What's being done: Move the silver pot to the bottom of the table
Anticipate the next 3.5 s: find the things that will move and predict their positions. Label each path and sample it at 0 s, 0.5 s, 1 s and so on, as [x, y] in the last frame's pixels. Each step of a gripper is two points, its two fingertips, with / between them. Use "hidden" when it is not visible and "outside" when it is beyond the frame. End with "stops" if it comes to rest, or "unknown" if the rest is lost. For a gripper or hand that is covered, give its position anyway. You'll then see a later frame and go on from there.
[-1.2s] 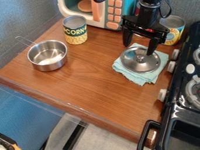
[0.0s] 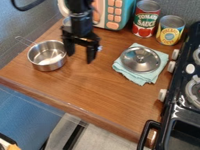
silver pot with wire handle: [47, 55] [47, 55] [47, 55] [52, 53] [66, 53] [79, 73] [87, 83] [94, 88]
black robot gripper: [70, 56]/[89, 63] [57, 59]/[74, 66] [53, 64]/[68, 71] [62, 61]/[68, 65] [78, 61]/[82, 64] [93, 83]/[98, 87] [102, 95]/[107, 98] [110, 101]/[115, 104]

